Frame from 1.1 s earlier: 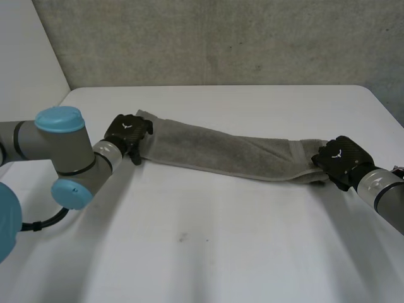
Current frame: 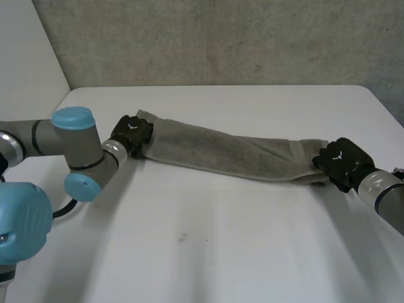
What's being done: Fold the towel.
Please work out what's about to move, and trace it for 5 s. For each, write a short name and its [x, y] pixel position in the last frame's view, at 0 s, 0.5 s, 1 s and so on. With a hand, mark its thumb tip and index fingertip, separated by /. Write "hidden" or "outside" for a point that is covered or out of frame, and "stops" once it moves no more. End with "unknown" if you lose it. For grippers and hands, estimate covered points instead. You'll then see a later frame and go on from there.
gray towel: [231, 152] [230, 143] [223, 135] [218, 103] [219, 77] [216, 132] [222, 149] [223, 157] [225, 165] stops
left robot hand: [141, 155]/[148, 140] [106, 120]/[116, 104] [56, 97]/[69, 70] [49, 97]/[64, 68] outside [95, 142]/[104, 128] [86, 164]/[98, 147] [105, 153]/[114, 138] [124, 142]/[131, 129] [108, 142]/[121, 93] [104, 161]/[113, 102]
right robot hand: [331, 180]/[314, 162] [355, 145]/[339, 127] [393, 87]/[378, 67] [403, 60]/[391, 39] outside [341, 138]/[321, 120] [361, 160]/[337, 139] [339, 150]/[321, 133] [318, 140]/[304, 127] [333, 124]/[312, 78] [342, 192]/[318, 145]

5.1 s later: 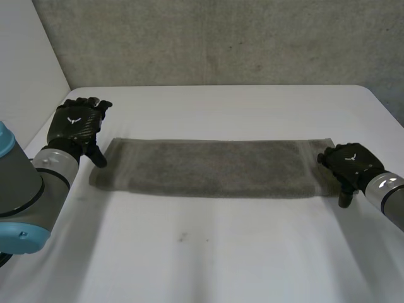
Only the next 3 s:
gray towel: [224, 168] [256, 172] [253, 174] [230, 175] [219, 176] [210, 175] [204, 181]
left robot hand: [103, 165]/[111, 104] [103, 165]/[111, 104] [102, 161]/[110, 99] [103, 160]/[111, 96] [106, 160]/[114, 97] [114, 155]/[123, 90] [140, 133]/[149, 64]
right robot hand: [343, 205]/[319, 158] [378, 182]/[365, 159] [292, 157]/[276, 138] [251, 175]/[228, 146] [280, 204]/[254, 165] [222, 167]/[201, 137] [223, 166]/[199, 107]

